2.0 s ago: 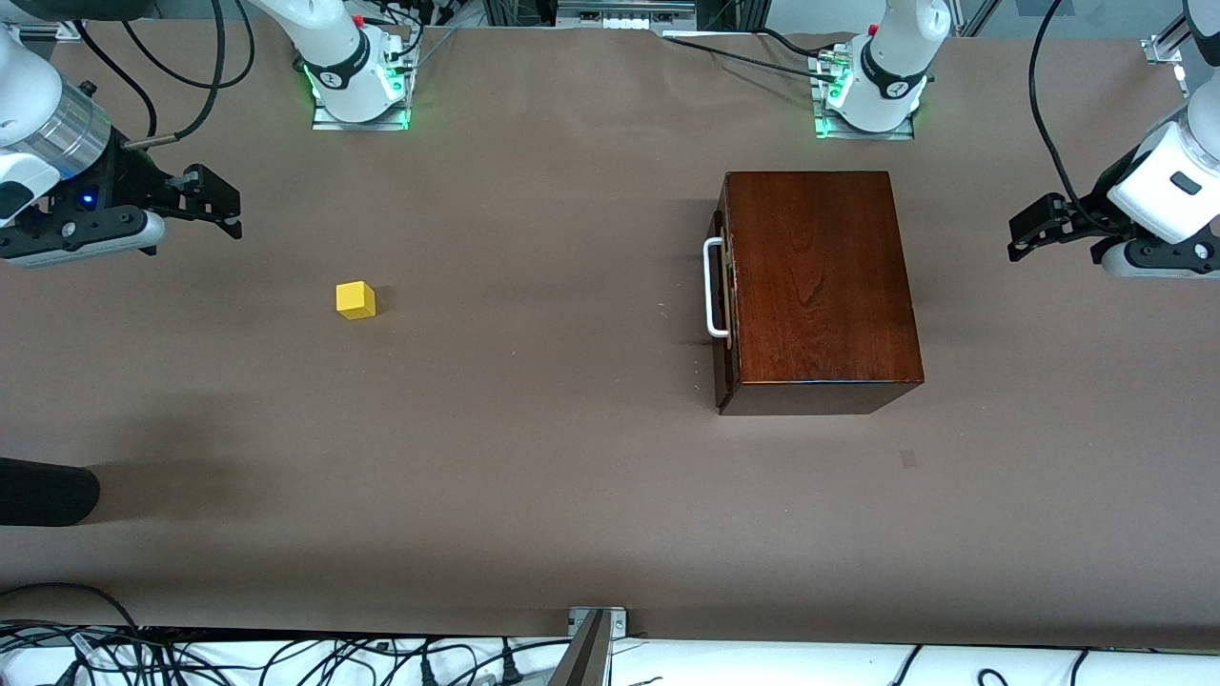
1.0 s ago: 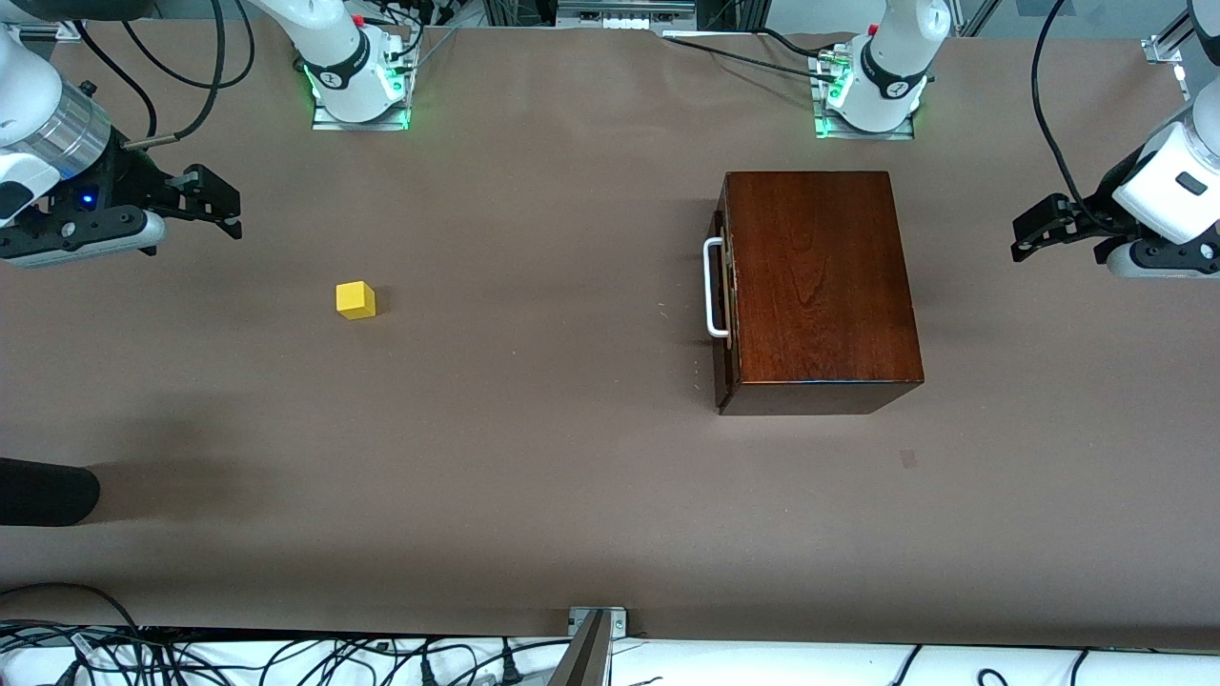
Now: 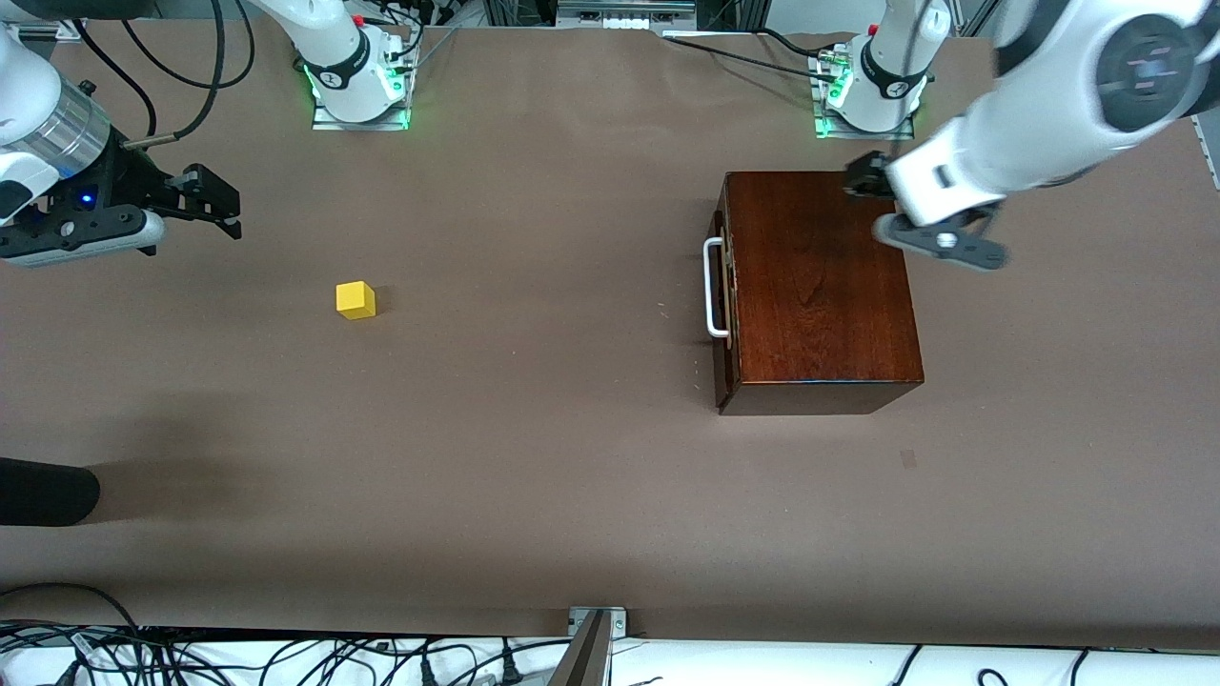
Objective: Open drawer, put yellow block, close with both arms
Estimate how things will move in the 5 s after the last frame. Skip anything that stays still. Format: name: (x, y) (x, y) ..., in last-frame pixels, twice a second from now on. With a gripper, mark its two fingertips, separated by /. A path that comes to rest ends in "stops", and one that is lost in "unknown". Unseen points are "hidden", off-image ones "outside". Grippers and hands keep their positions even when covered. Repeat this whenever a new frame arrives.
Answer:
wooden drawer with white handle: (801, 290) (801, 290) (801, 290) (800, 290) (798, 290) (797, 290) (767, 290) (734, 290) (721, 290) stops
robot's left gripper: (849, 194)/(914, 215) (734, 243)/(795, 259) (668, 261)/(726, 265) (672, 281)/(727, 283) (659, 283)/(712, 284) (656, 288)/(708, 288) (625, 281)/(677, 281) (582, 273)/(635, 273) (559, 270)/(614, 271) (651, 254)/(714, 244) (817, 254)/(891, 247)

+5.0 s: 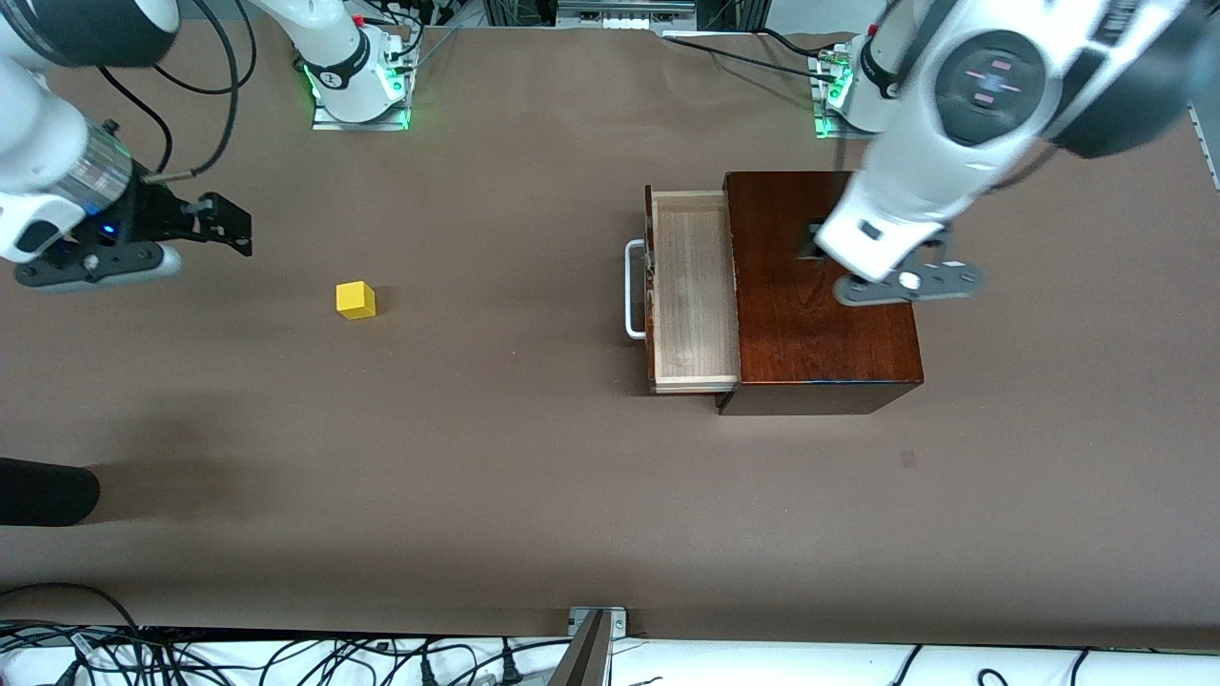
yellow block: (355, 299) (355, 299) (355, 299) (355, 299) (355, 299) (355, 299) (352, 297) (348, 294) (415, 277) (516, 253) (608, 233)
robot's left gripper: (817, 254)/(891, 247) (969, 254)/(1049, 258) (1043, 276)/(1125, 274) (1022, 230)/(1103, 230) (1037, 248)/(1119, 250) (1023, 256)/(1105, 262) (1021, 256)/(1103, 262) (1013, 261)/(1094, 267) stops
robot's right gripper: (172, 261)/(246, 251) (237, 300)/(300, 292) (294, 311)/(347, 305) (317, 311)/(365, 307) (333, 311)/(380, 310) (345, 310)/(375, 309) (351, 314)/(379, 312) (336, 311)/(369, 306) (383, 301)/(419, 286) (506, 262)/(536, 238) (605, 254)/(622, 226)

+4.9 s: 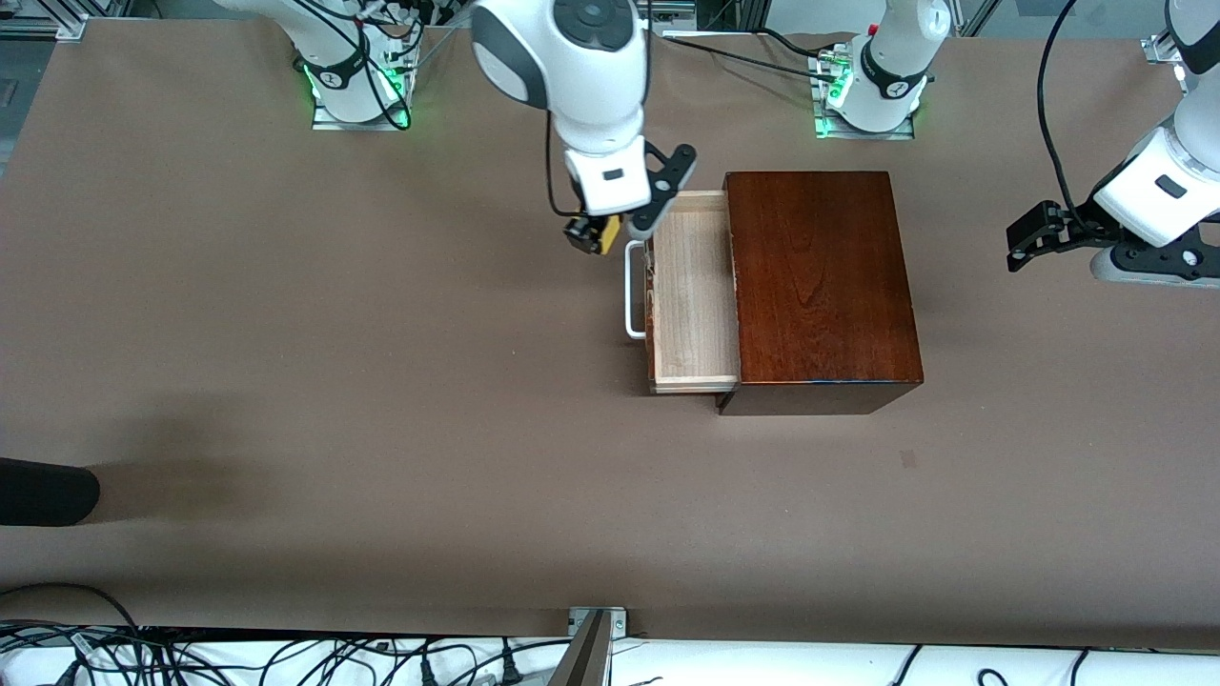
yellow block: (602, 232) (645, 237) (680, 243) (679, 261) (677, 274) stops
robot's left gripper: (1014, 263)/(1094, 269) (1014, 264)/(1094, 270) (1015, 265)/(1095, 270) (1015, 265)/(1094, 270) (1015, 264)/(1095, 270) (1015, 264)/(1095, 270) (1016, 265)/(1096, 270) (1013, 263)/(1093, 269) (874, 241)/(941, 263) (682, 229)/(729, 277) (619, 232)/(621, 291)
robot's right gripper: (596, 251)/(615, 223) (662, 258)/(671, 229) (695, 265)/(698, 238) (694, 280)/(693, 253) (687, 290)/(684, 263) (687, 294)/(684, 268) (687, 304)/(682, 260) (661, 317)/(666, 267) (545, 353)/(574, 296) (379, 353)/(438, 297) (266, 290)/(339, 247)

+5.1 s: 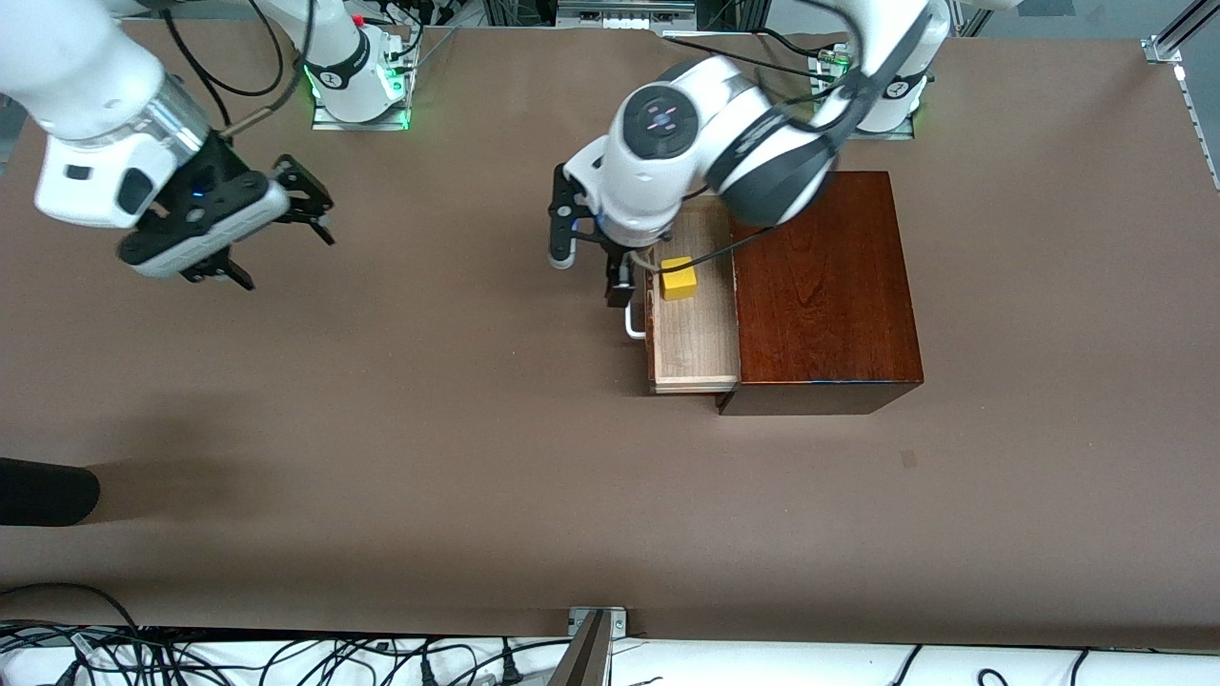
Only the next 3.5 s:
yellow block: (677, 278) (677, 278) (704, 278) (732, 278) hidden hidden hidden hidden
wooden drawer with white handle: (721, 290) (721, 290) (749, 290) (789, 290) (803, 290) stops
robot's left gripper: (616, 239)/(614, 296) (619, 272)/(611, 320) (640, 266)/(632, 316) (701, 268)/(698, 320) (697, 263)/(700, 316) (772, 259)/(823, 306) (908, 269)/(988, 284) (993, 274)/(1069, 267)
robot's right gripper: (253, 283)/(326, 243) (200, 264)/(275, 236) (170, 250)/(244, 226) stops

